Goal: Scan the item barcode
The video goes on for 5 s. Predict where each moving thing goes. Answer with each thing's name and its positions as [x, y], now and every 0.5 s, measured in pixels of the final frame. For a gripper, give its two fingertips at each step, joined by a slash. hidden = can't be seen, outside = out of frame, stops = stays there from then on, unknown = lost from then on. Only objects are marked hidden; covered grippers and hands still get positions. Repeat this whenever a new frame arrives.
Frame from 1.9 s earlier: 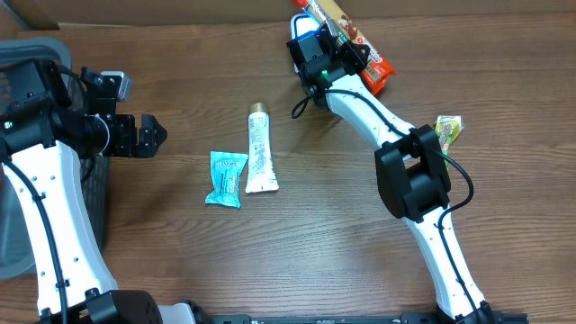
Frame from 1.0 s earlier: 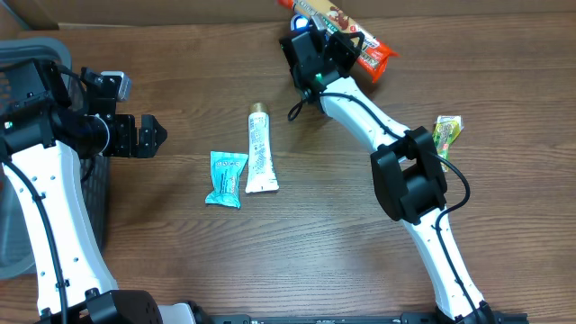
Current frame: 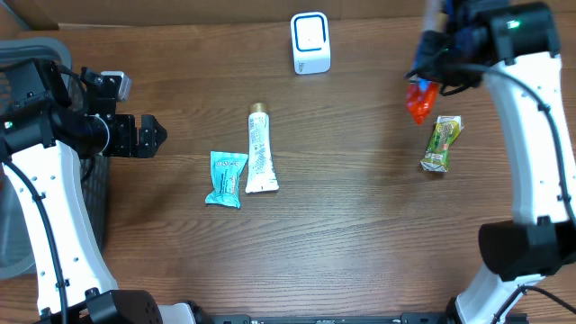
long spaghetti pack with orange ends: [430, 52] [423, 115] [456, 132] [467, 132] stops
green snack packet: [442, 143] [442, 143] [478, 159] [487, 163] stops
white tube with gold cap: [261, 150] [261, 150] [261, 150] [261, 150] [261, 150] [261, 150] [270, 133] [278, 115] [287, 97] hidden hidden
right gripper: [423, 59]/[442, 61] [413, 117]/[431, 123] [440, 132]/[462, 146] [383, 100]/[427, 120] [319, 121]/[355, 132] [258, 157]/[279, 157] [266, 142]/[283, 143] [273, 128]/[286, 130] [281, 114]/[290, 117] [299, 71]/[309, 73] [317, 28]/[327, 28]

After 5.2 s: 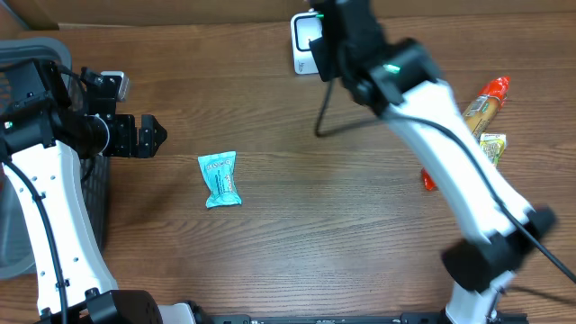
white tube with gold cap: hidden [331, 19] [336, 18] [339, 24] [331, 33] [323, 17] [445, 50] [442, 119] [444, 124] [445, 129] [446, 133]
right gripper: [324, 11]/[335, 11] [323, 23]/[333, 17] [329, 23]/[338, 17] [334, 28]/[343, 21] [326, 36]/[336, 30] [319, 24]/[331, 20] [434, 61]/[445, 63] [429, 121]/[448, 127] [373, 123]/[397, 129] [317, 125]/[347, 130] [267, 134]/[298, 136]

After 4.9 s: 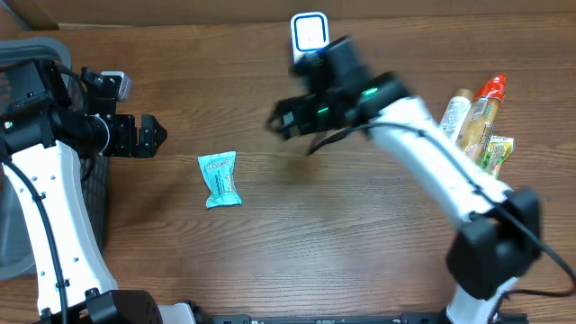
teal packet: [220, 179] [219, 179] [228, 173] [273, 142] [318, 111] [336, 133] [342, 150] [344, 151] [347, 152] [313, 153] [317, 157]
right gripper: [273, 127]/[306, 131] [243, 162]/[267, 156] [227, 184]/[244, 171] [270, 151]/[284, 142] [313, 117]/[323, 113] [323, 134]/[336, 129] [292, 146]/[329, 163] [325, 158]/[347, 154] [340, 164]/[351, 156] [309, 155]/[316, 155] [314, 157]/[320, 157]

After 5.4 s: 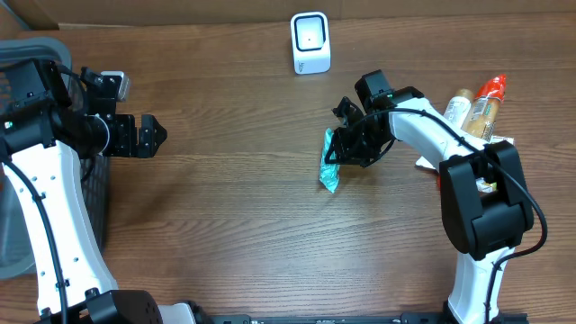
teal packet: [330, 160] [326, 159] [321, 163] [325, 171] [327, 176] [327, 176] [327, 176] [329, 176] [312, 176] [272, 174] [290, 184]
right gripper: [326, 161]/[333, 161] [323, 159]/[330, 160] [318, 161]/[335, 162] [320, 165]/[352, 166] [313, 169]/[354, 167] [301, 176]/[341, 168] [304, 188]/[338, 175] [318, 193]/[334, 179] [306, 186]/[315, 179] [269, 177]/[276, 177] [287, 185]/[298, 185]

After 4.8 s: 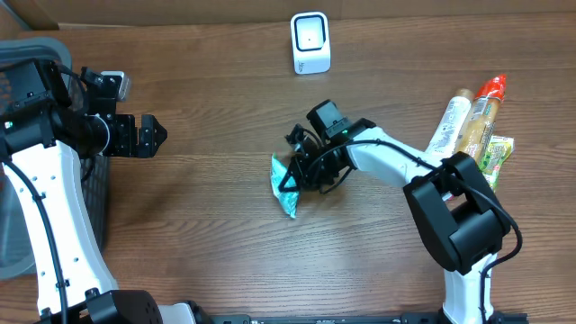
teal packet: [284, 185] [299, 182] [314, 178] [314, 178] [314, 177] [314, 176] [295, 171] [283, 175] [290, 188] [295, 187] [300, 186]
right gripper: [280, 188]/[287, 188] [297, 181]/[315, 181] [314, 174]/[342, 175] [270, 175]/[314, 172] [286, 182]/[319, 173] [300, 185]/[317, 174] [281, 168]/[292, 164] [269, 164]/[278, 164] [281, 175]/[295, 176] [292, 170]/[318, 171] [304, 164]/[342, 167]

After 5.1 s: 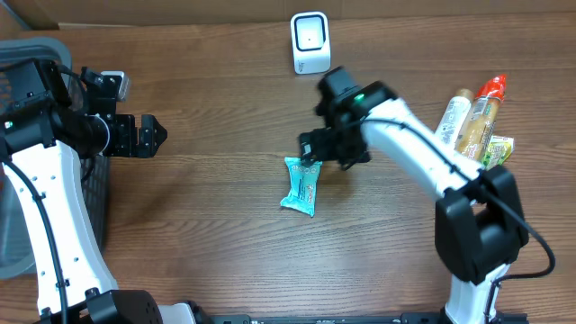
teal packet: [301, 185] [301, 185] [301, 185] [301, 185] [301, 184] [290, 183] [289, 188] [307, 181] [318, 179] stops
right gripper: [306, 163]/[347, 167] [268, 190]/[308, 190] [282, 192]/[315, 190] [281, 209]/[310, 192] [288, 201]/[307, 187] [282, 193]/[293, 188] [286, 198]/[294, 195] [307, 191]/[320, 190] [318, 178]/[355, 183] [310, 162]/[348, 164] [304, 171]/[335, 177]

